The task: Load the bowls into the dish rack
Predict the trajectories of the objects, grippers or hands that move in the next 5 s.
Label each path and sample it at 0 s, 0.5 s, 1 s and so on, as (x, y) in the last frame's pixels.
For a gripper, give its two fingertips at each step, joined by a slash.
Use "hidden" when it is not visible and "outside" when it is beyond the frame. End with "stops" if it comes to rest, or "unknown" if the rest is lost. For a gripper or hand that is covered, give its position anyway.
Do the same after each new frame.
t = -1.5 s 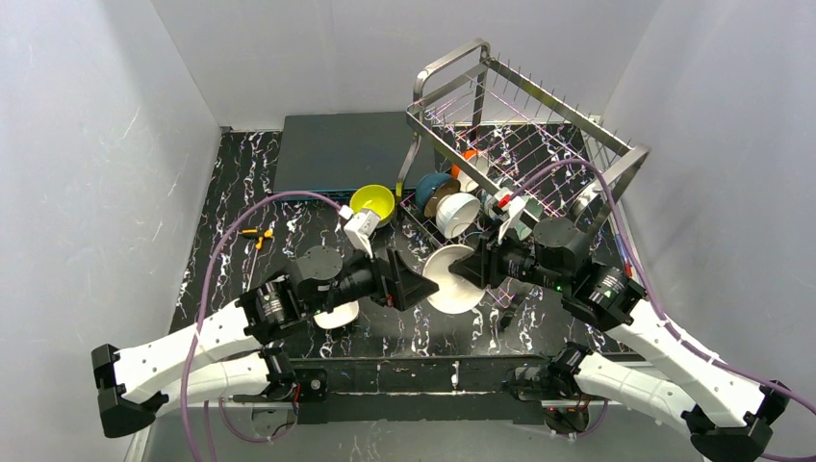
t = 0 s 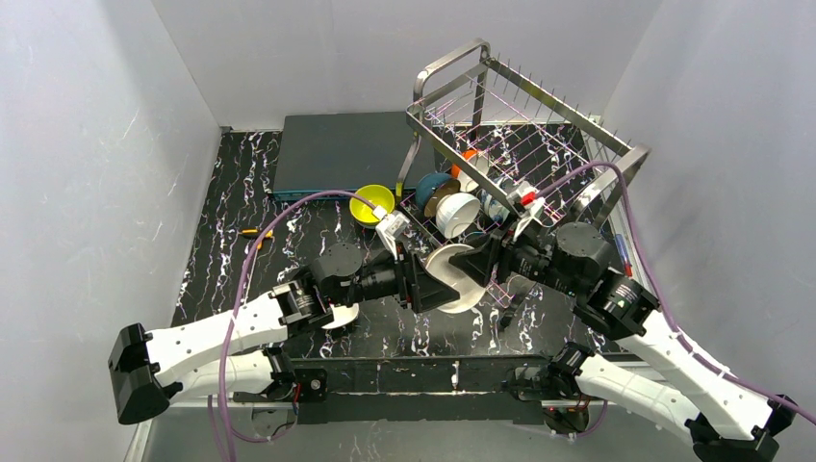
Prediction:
beige bowl with white interior: (455, 278) (452, 280) (465, 274) (487, 260) (505, 247) (518, 238) (523, 234) (532, 227) (540, 223) (545, 224) hidden
robot's left gripper: (447, 283)/(459, 292) (440, 285)/(454, 292) (443, 283)/(461, 293) (467, 258)/(485, 273) (490, 237)/(508, 254) (507, 229)/(523, 247) (512, 231)/(528, 247) (519, 221)/(535, 240) (525, 220)/(540, 239) (531, 214)/(547, 234) (538, 226)/(552, 246)
robot's right gripper: (450, 257)/(462, 244) (446, 260)/(467, 237) (455, 259)/(476, 233) (481, 249)/(506, 224) (495, 245)/(522, 222) stops

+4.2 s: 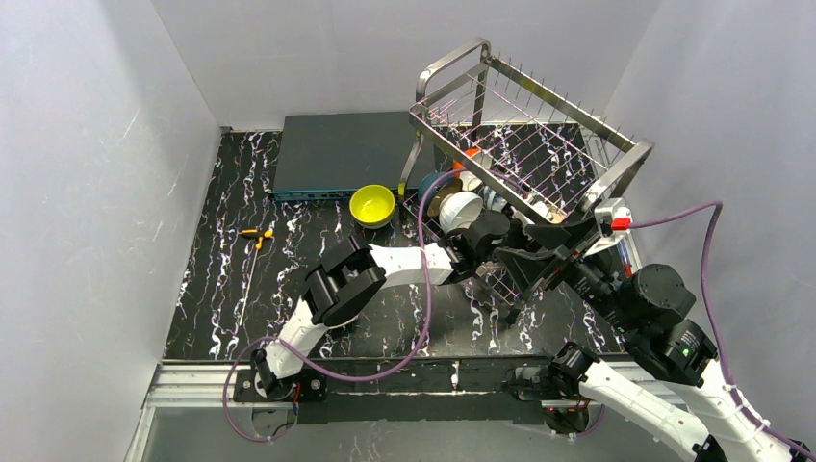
robot's left gripper: (528, 217)/(543, 238) (533, 220)/(548, 241) (538, 221)/(553, 241) (539, 220)/(554, 240) (536, 222)/(550, 242) (533, 222)/(552, 248) (531, 215)/(554, 246) (516, 216)/(541, 248) (498, 233)/(525, 263) (463, 242)/(492, 271) (410, 245)/(442, 260)

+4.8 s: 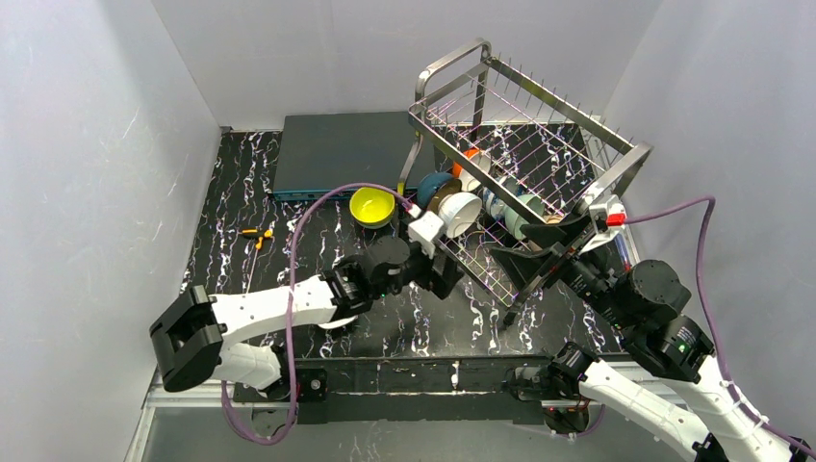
yellow bowl: (372, 205) (372, 205) (372, 205) (373, 205) (374, 205) (368, 212) (350, 234) (333, 255) (327, 260) stops
robot's left gripper: (433, 246)/(463, 270) (370, 257)/(403, 252) (339, 264)/(371, 248) (353, 233)/(374, 216) (361, 219)/(365, 216) (354, 222)/(355, 222) (328, 228)/(329, 227) (312, 269)/(313, 268) (301, 278)/(314, 266) (302, 242)/(329, 225) (335, 214)/(359, 197)
robot's right gripper: (491, 246)/(519, 226) (483, 245)/(510, 224) (475, 242)/(502, 222) (475, 242)/(502, 222) (477, 243)/(504, 223) (477, 243)/(504, 223) (474, 242)/(500, 222) stops

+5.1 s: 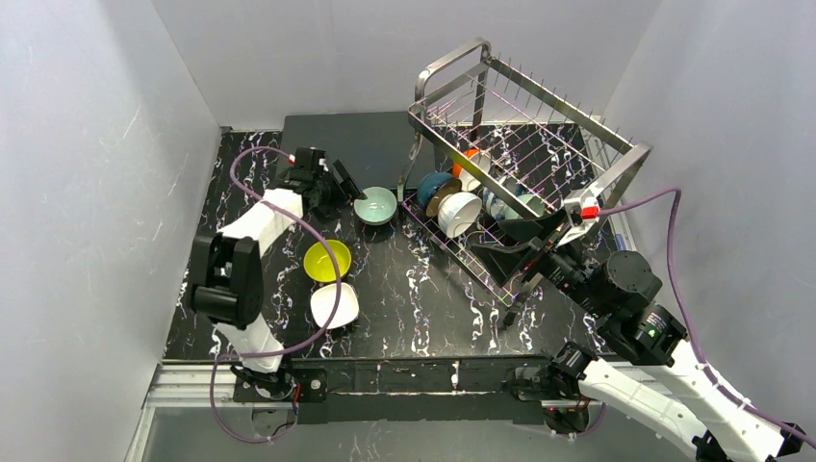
pale green bowl: (375, 205) (375, 205) (369, 211) (369, 229) (386, 261) (373, 263) (358, 259) (364, 255) (378, 254) (388, 261) (391, 262)
robot's left gripper: (341, 214)/(363, 197) (358, 221)/(367, 212) (361, 225)/(362, 223) (350, 235)/(352, 233) (374, 269)/(376, 268) (360, 266)/(361, 266) (345, 261)/(346, 261) (353, 258)/(355, 258) (361, 257)/(365, 256) (365, 263)/(382, 261) (380, 258)/(389, 267)
robot's right gripper: (471, 242)/(498, 221) (471, 242)/(498, 221) (472, 243)/(498, 221) (470, 241)/(496, 220) (439, 214)/(466, 192) (414, 209)/(438, 181) (377, 243)/(399, 222) (374, 262)/(394, 241) (389, 244)/(392, 242) stops

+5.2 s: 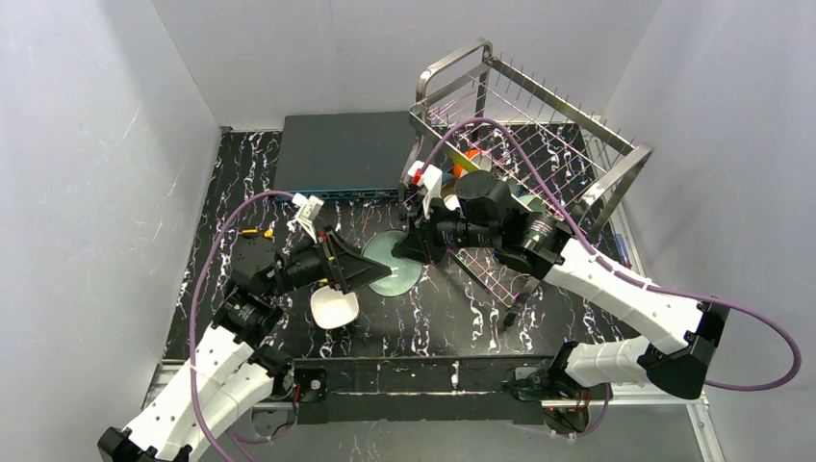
pale green bowl: (393, 263) (394, 262) (395, 263) (403, 266) (426, 263) (451, 246) (459, 235) hidden hidden hidden hidden
robot's left gripper: (385, 260)/(391, 268) (389, 262)/(393, 268) (388, 266)/(394, 269) (390, 266)/(400, 268) (416, 267)/(430, 269) (442, 242)/(458, 251) (458, 228)/(473, 244) (464, 224)/(478, 245) (470, 218)/(484, 240) (477, 222)/(490, 244) (476, 221)/(490, 242)
robot's right gripper: (392, 249)/(394, 247) (395, 248)/(397, 246) (388, 245)/(403, 228) (392, 238)/(416, 210) (404, 229)/(430, 199) (413, 226)/(440, 195) (418, 221)/(447, 191) (419, 219)/(449, 189) (425, 217)/(455, 187) stops

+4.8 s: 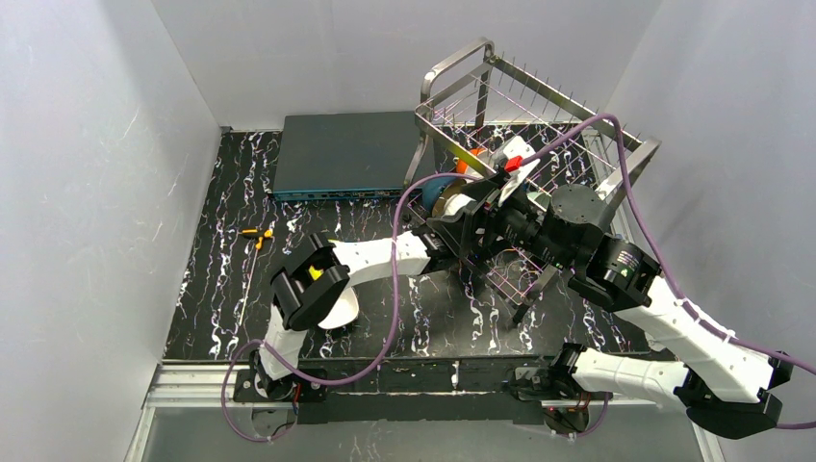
robot's left gripper: (476, 220)/(489, 242) (479, 226)/(493, 247) (482, 228)/(496, 249) (473, 223)/(494, 255) (472, 239)/(492, 274) (445, 248)/(471, 279) (429, 244)/(458, 272) (422, 250)/(453, 275) (401, 255)/(435, 274) (348, 262)/(382, 258) (307, 287)/(336, 267)
robot's right gripper: (429, 218)/(459, 188) (429, 218)/(459, 188) (429, 218)/(459, 188) (427, 218)/(457, 188) (414, 217)/(443, 188) (397, 178)/(422, 153) (415, 147)/(435, 127) (416, 148)/(435, 127) (406, 154)/(427, 132) (373, 194)/(399, 173) (362, 233)/(387, 216)

